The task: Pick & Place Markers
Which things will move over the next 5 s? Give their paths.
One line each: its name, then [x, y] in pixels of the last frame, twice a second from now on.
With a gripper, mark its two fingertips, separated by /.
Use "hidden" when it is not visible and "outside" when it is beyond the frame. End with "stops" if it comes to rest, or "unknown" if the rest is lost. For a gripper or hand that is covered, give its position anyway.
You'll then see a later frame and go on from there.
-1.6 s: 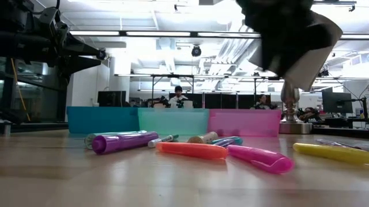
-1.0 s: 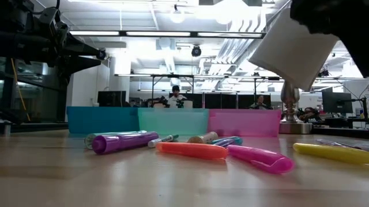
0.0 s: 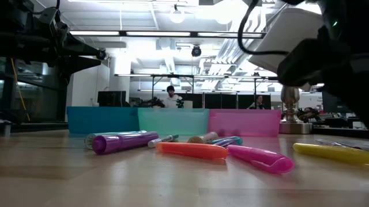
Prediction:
yellow highlighter: [336, 153] [336, 153] [335, 153] [330, 153] [326, 152] stops
thin marker with black cap: [356, 146] [356, 146] [358, 146] [364, 147] [359, 129] [304, 102] [241, 90] [208, 99] [182, 105] hidden hidden
thin marker with red cap: [337, 144] [337, 144] [334, 144] [320, 144] [308, 143] [300, 143] stops
robot's right gripper: outside outside outside outside outside [302, 98]/[304, 99] [209, 79]/[210, 80] [179, 86]/[180, 87] [178, 99]/[183, 102] [190, 80]/[199, 85] [283, 60]/[293, 60]

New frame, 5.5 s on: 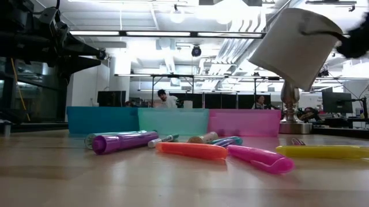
robot's right gripper: outside outside outside outside outside outside outside outside outside [239, 81]/[240, 82] [180, 84]/[181, 85]

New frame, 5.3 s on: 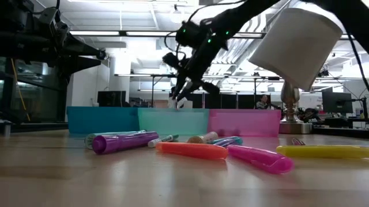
robot's right gripper: [171, 98]/[173, 99] [171, 103]/[175, 106] [169, 90]/[176, 96] [183, 72]/[191, 77] [207, 64]/[215, 70] [260, 68]/[264, 79] [297, 63]/[288, 74] [275, 89]/[287, 101] [257, 98]/[274, 106] [275, 119]/[295, 120] [286, 142]/[309, 143]

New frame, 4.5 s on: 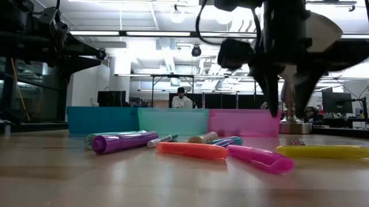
thin marker with red cap: [298, 143] [298, 143] [298, 143] [297, 143] [295, 143] [272, 116] [234, 105] [197, 94] [170, 99] hidden hidden
robot's right gripper: [275, 119]/[295, 120] [286, 142]/[309, 143] [284, 161]/[307, 162] [295, 163]/[301, 163] [290, 158]/[293, 158] [259, 117]/[261, 117] [203, 83]/[204, 84] [186, 74]/[187, 75] [161, 94]/[163, 95] [164, 114]/[167, 115] [161, 110]/[167, 113]

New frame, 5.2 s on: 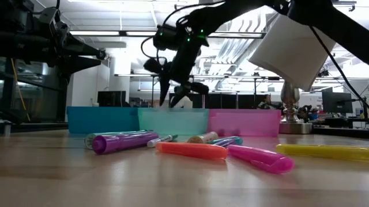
robot's right gripper: [160, 102]/[168, 105] [165, 80]/[171, 83] [187, 60]/[191, 63] [194, 46]/[197, 50] [195, 42]/[197, 45] [210, 63]/[211, 68] [279, 100]/[274, 106] [313, 95]/[308, 105] [318, 110]/[312, 120] [315, 152]/[312, 153] [303, 170]/[305, 168]

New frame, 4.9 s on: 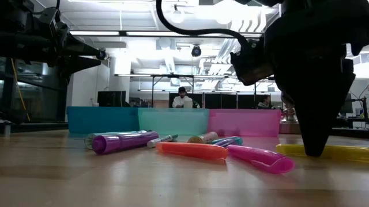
yellow highlighter: [325, 152] [325, 152] [325, 152] [326, 152] [325, 152] [322, 150] [319, 146] [316, 142] [313, 141] [310, 140] [310, 139]
robot's right gripper: [306, 170]/[306, 168] [301, 174]/[303, 170] [298, 174]/[300, 170] [297, 174]/[299, 170] [295, 171]/[296, 170] [294, 171]/[295, 170] [295, 148]/[295, 148] [294, 145]/[295, 145] [291, 144]/[292, 144] [287, 143]/[289, 143] [287, 143]/[288, 143]

